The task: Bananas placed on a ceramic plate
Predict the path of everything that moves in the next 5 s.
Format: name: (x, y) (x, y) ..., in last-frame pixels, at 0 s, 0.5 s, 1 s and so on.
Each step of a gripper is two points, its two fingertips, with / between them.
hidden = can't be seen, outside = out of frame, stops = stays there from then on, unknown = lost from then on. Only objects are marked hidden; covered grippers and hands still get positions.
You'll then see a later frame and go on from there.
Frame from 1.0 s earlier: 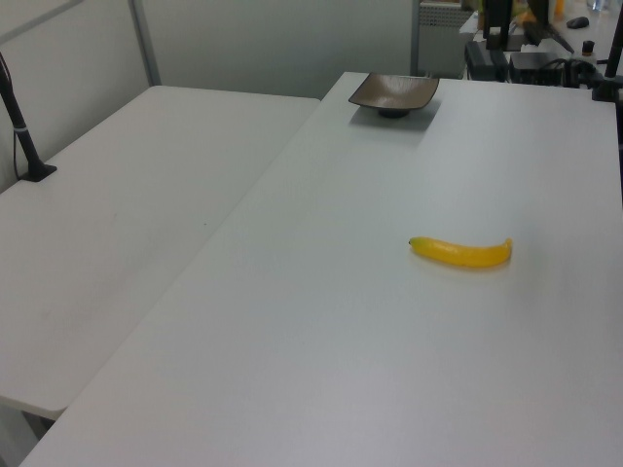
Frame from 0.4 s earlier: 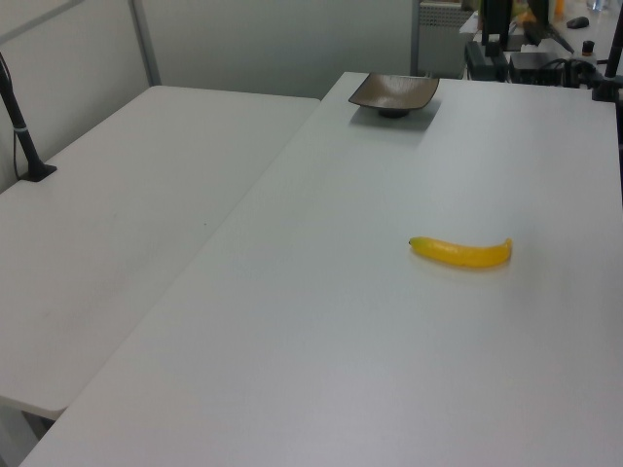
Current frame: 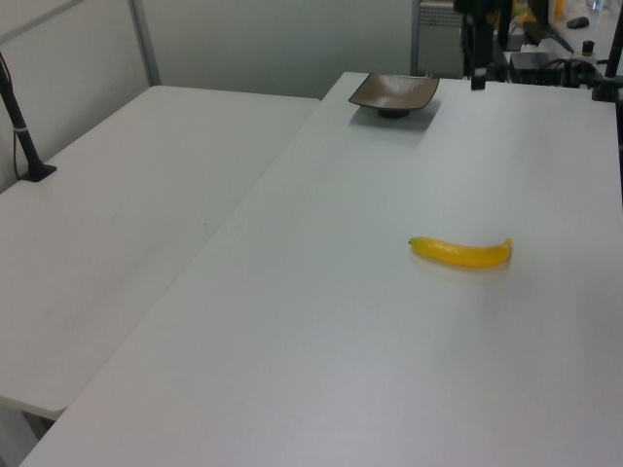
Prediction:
yellow banana: (461, 254) (461, 254) (461, 254) (461, 254) (461, 254) (455, 249) (449, 226) (438, 174) (443, 118) (435, 85) (408, 72)
gripper: (469, 78)/(476, 91) (442, 138)/(449, 158) (438, 191)/(443, 216) (442, 227)/(442, 258) (446, 237)/(444, 266) (446, 247)/(445, 260) (443, 235)/(441, 247) (429, 174)/(424, 184) (434, 111)/(428, 118) (432, 79)/(425, 85) (403, 66)/(395, 71)

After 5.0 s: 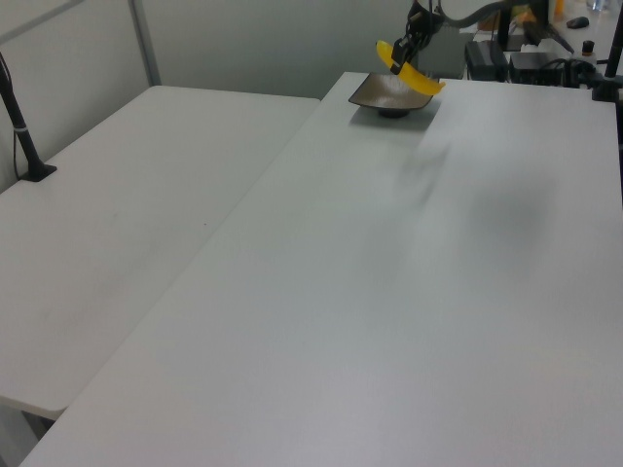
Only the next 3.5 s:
yellow banana: (407, 72) (399, 68) (401, 72) (385, 92) stops
gripper: (403, 66)/(395, 71) (395, 61)/(386, 67) (398, 67)/(390, 72) (404, 62)/(387, 73) (406, 48)/(383, 62) (409, 35)/(389, 50) (452, 13)/(438, 28) (480, 45)/(471, 55)

